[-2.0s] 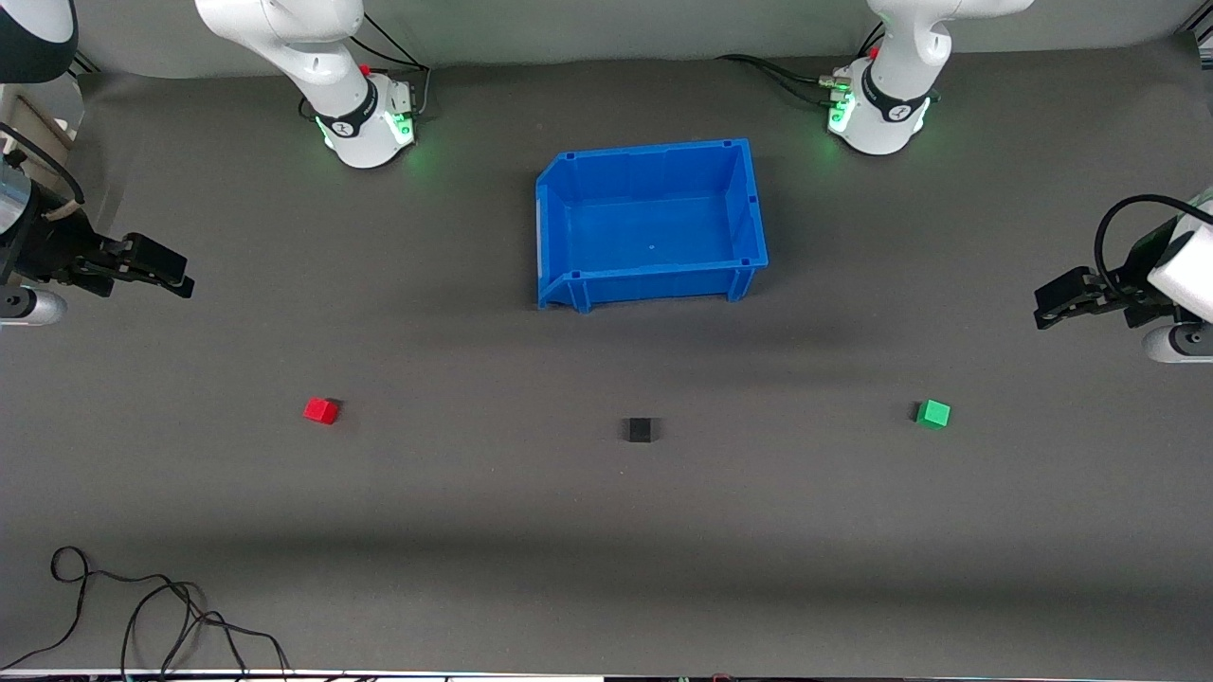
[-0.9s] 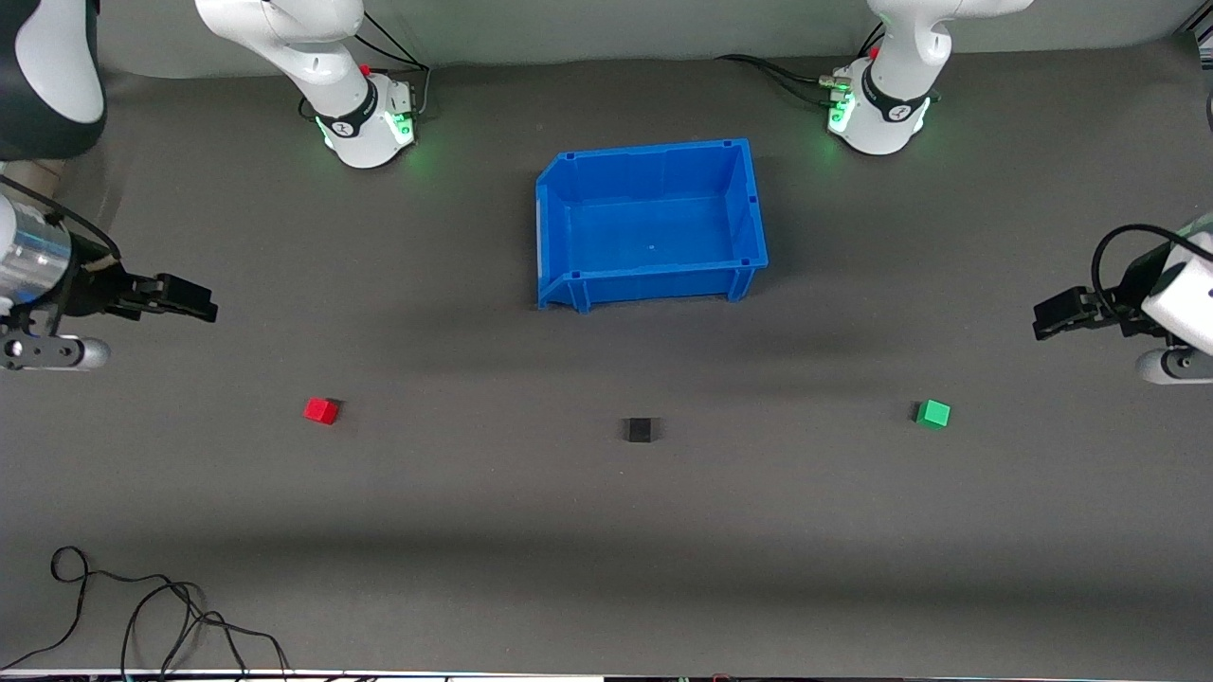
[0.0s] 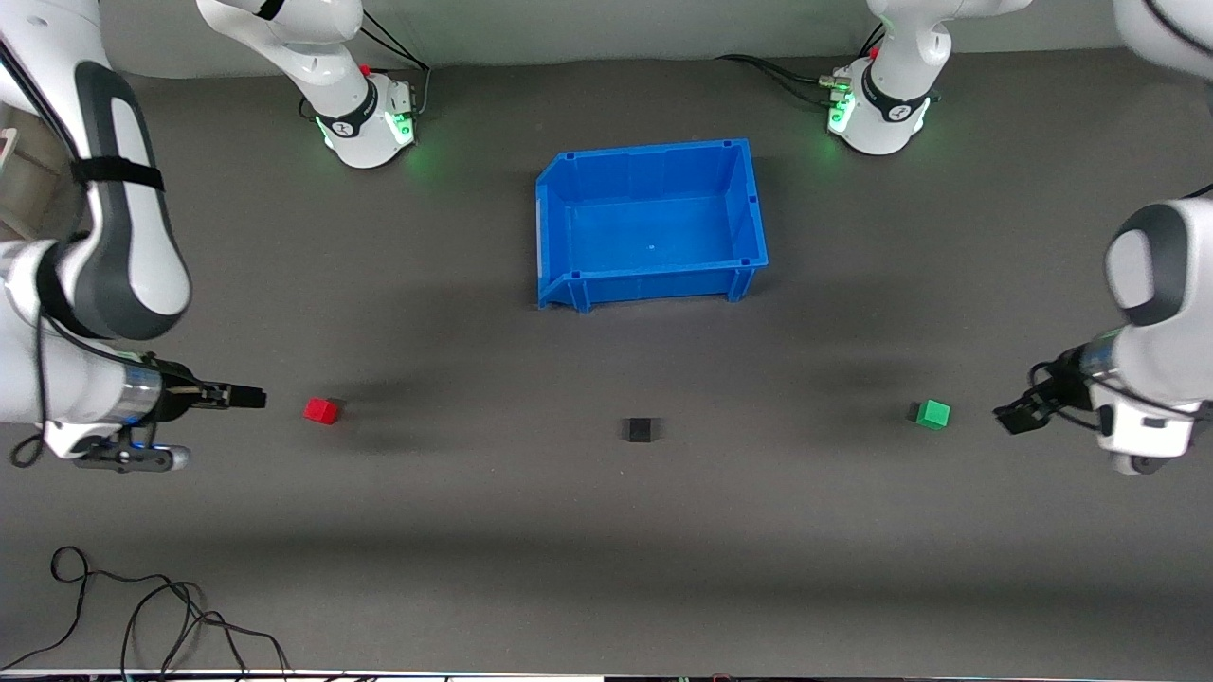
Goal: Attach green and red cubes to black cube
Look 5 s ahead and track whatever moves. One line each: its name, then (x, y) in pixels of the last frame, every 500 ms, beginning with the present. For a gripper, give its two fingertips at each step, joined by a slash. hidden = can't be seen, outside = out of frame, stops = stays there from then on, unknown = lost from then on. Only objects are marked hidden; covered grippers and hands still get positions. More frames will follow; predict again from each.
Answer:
red cube: (320, 411) (320, 411) (320, 411) (320, 411) (320, 411) (320, 411) (318, 411) (318, 410) (348, 414) (431, 422) (509, 423)
green cube: (933, 413) (933, 413) (933, 413) (933, 413) (933, 413) (933, 413) (933, 415) (935, 416) (943, 435) (900, 456) (766, 454)
robot's left gripper: (1000, 415)/(1046, 375) (976, 454)/(991, 400) (969, 450)/(973, 397) (944, 453)/(950, 404) (944, 451)/(951, 403) (941, 440)/(948, 401) (941, 432)/(946, 404) (944, 430)/(947, 410) (956, 450)/(957, 428) (915, 472)/(913, 447) (777, 466)/(776, 443)
robot's right gripper: (208, 398)/(263, 401) (246, 420)/(297, 423) (276, 426)/(324, 429) (286, 421)/(332, 423) (294, 419)/(339, 422) (297, 418)/(339, 421) (301, 418)/(329, 420) (308, 419)/(327, 421) (336, 418)/(351, 428) (430, 420)/(441, 437) (500, 419)/(505, 440)

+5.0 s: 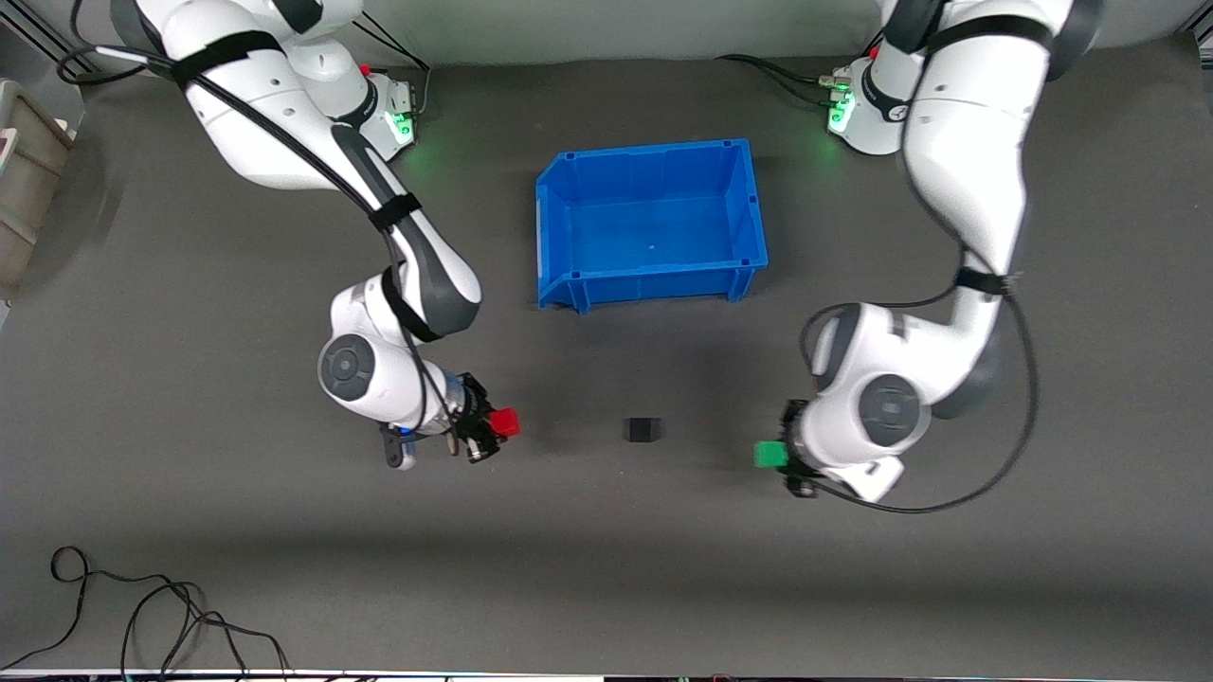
red cube: (504, 422) (557, 431) (578, 432) (595, 421) (602, 423) (613, 427) stops
green cube: (770, 455) (729, 442) (700, 436) (683, 430) (676, 430) (671, 428) (666, 428) stops
robot's left gripper: (787, 469)/(785, 445) (740, 454)/(740, 432) (709, 448)/(708, 426) (700, 443)/(698, 422) (688, 440)/(686, 419) (682, 442)/(681, 421) (680, 443)/(679, 422) (674, 441)/(672, 421) (680, 457)/(678, 412) (757, 478)/(764, 425) (855, 485)/(877, 432)
robot's right gripper: (495, 419)/(500, 439) (551, 422)/(553, 444) (568, 428)/(568, 450) (588, 410)/(588, 431) (594, 420)/(593, 441) (607, 420)/(606, 441) (608, 419)/(607, 440) (609, 419)/(608, 440) (608, 421)/(607, 441) (603, 410)/(603, 458) (596, 402)/(601, 455)

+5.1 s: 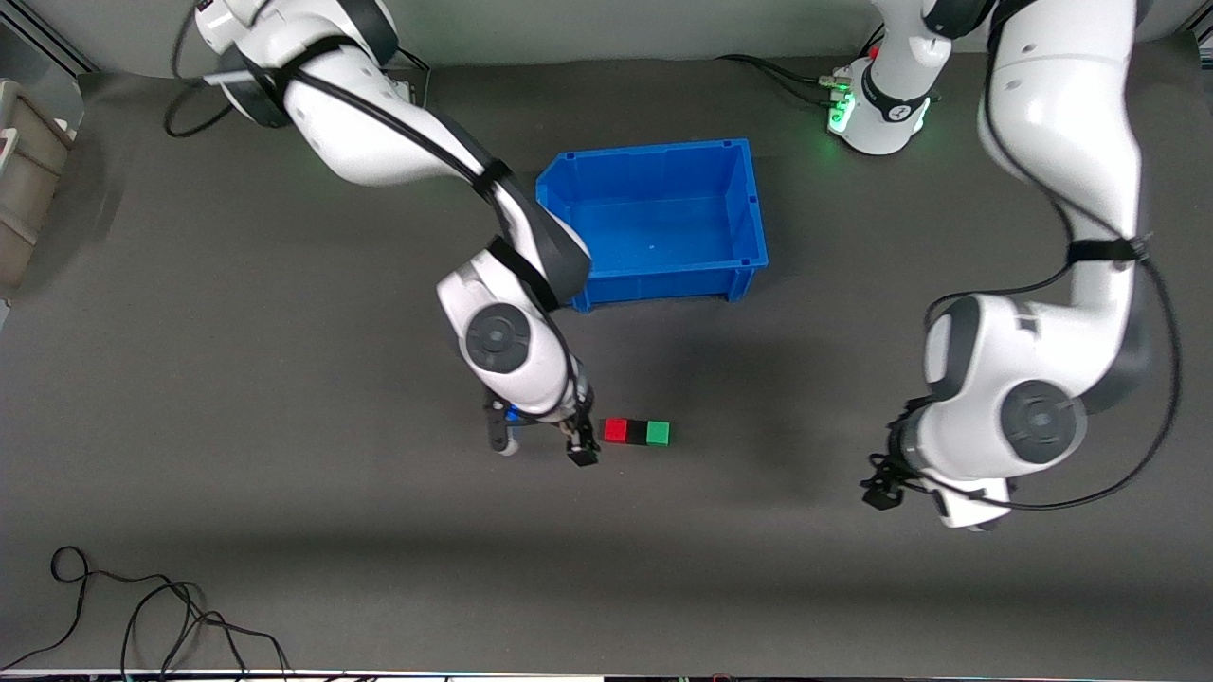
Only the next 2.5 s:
robot's left gripper: (870, 484)/(896, 431) (935, 420)/(982, 382) (1021, 337)/(1087, 324) (1040, 323)/(1120, 318) (1038, 315)/(1112, 308) (1039, 314)/(1114, 308)
robot's right gripper: (582, 394)/(592, 448) (373, 323)/(414, 375) (183, 244)/(246, 273) (132, 280)/(198, 290) (149, 303)/(213, 307) (134, 300)/(201, 304)

